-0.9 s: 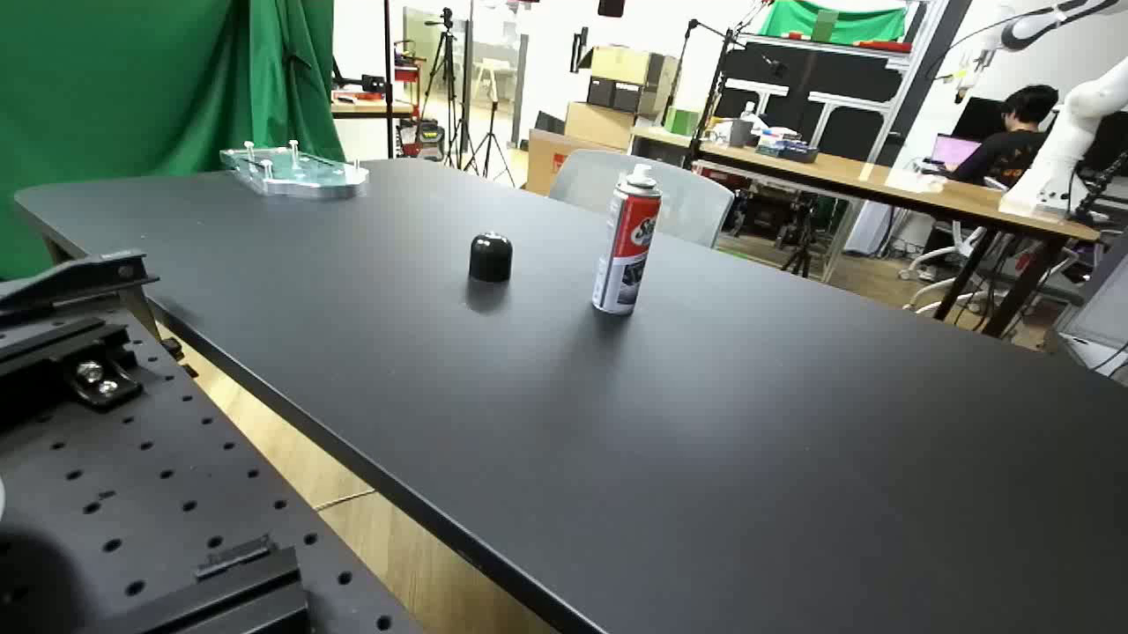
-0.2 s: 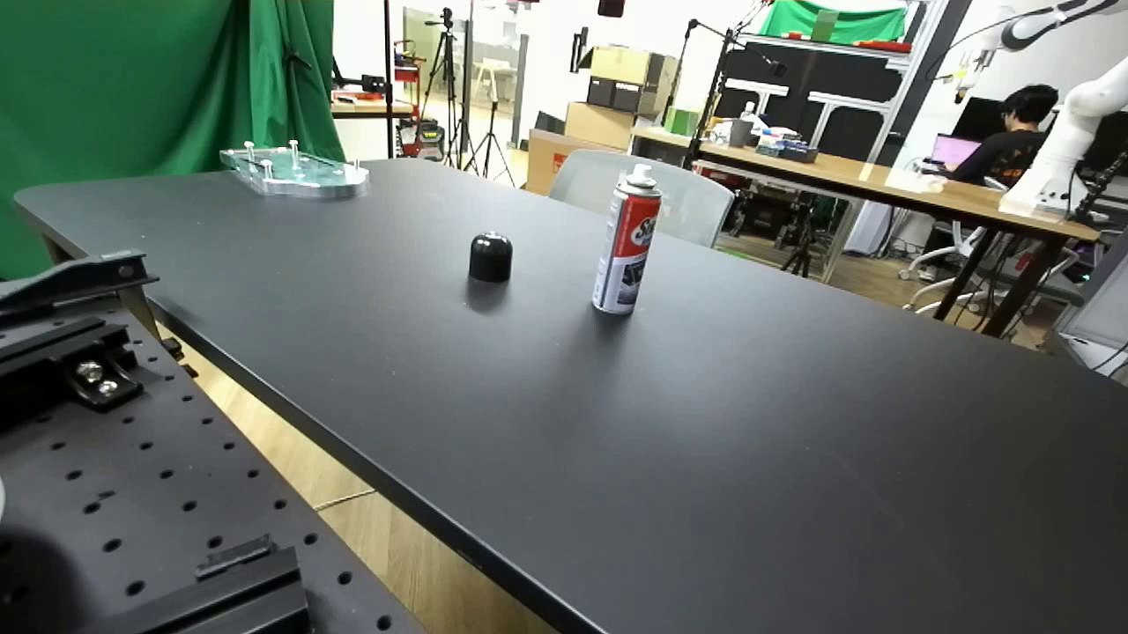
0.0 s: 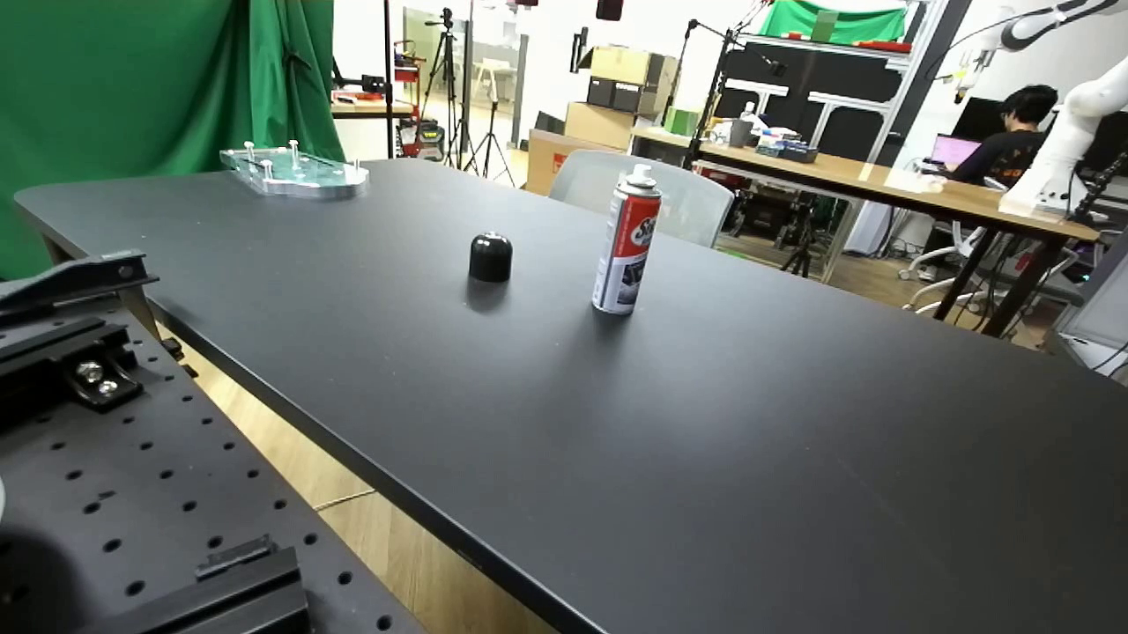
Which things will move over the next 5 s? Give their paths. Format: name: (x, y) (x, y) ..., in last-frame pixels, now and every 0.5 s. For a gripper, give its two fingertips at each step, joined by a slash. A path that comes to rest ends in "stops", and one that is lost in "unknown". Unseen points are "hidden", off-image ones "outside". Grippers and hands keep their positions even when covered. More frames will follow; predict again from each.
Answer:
black spray can cap: (490, 257) (490, 257) (490, 257) (490, 257) (490, 257) (490, 257) (487, 256) (491, 246) (521, 209) (573, 143) (616, 108)
gripper: (606, 21)/(530, 7) (575, 88)/(506, 75) (571, 147)/(515, 135) (532, 188)/(482, 172) (515, 210)/(467, 195) (506, 237)/(462, 217) (501, 251)/(461, 230) (495, 255)/(470, 241) (531, 211)/(504, 199) (585, 128)/(555, 119) (633, 86)/(599, 79)

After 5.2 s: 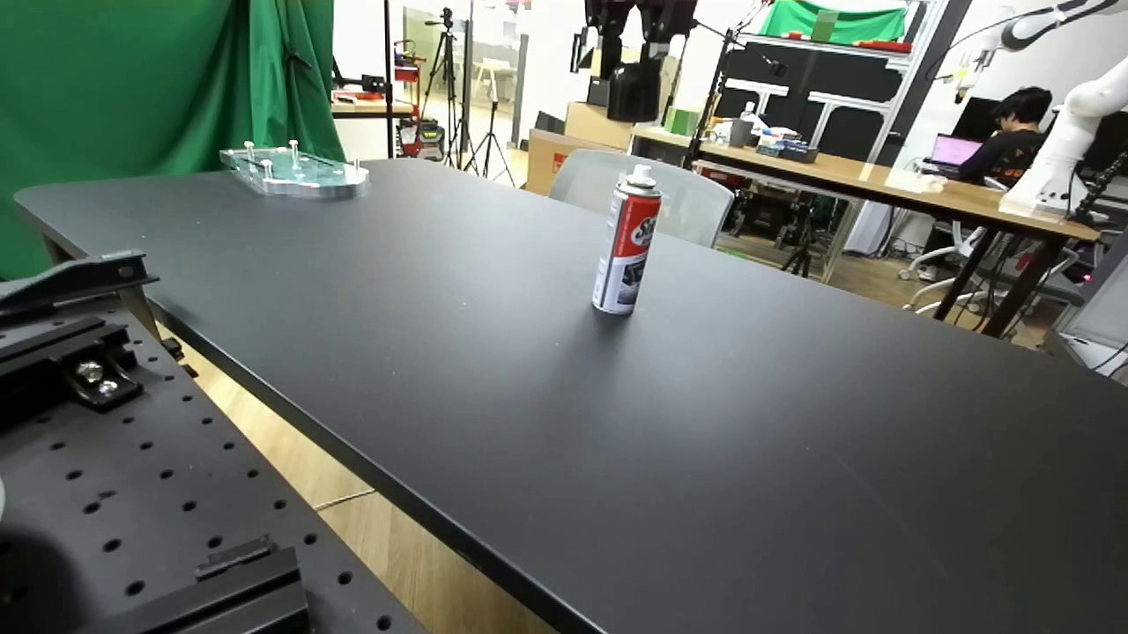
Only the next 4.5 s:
black spray can cap: (633, 93) (640, 109) (636, 127) (640, 148) (641, 159) (641, 161) (641, 162) (641, 163) (641, 166) (641, 174)
gripper: (646, 88)/(612, 81) (652, 105)/(618, 97) (647, 124)/(616, 113) (653, 148)/(623, 135) (654, 158)/(625, 144) (651, 160)/(624, 146) (649, 163)/(622, 147) (649, 163)/(623, 148) (652, 164)/(624, 149) (663, 157)/(618, 132)

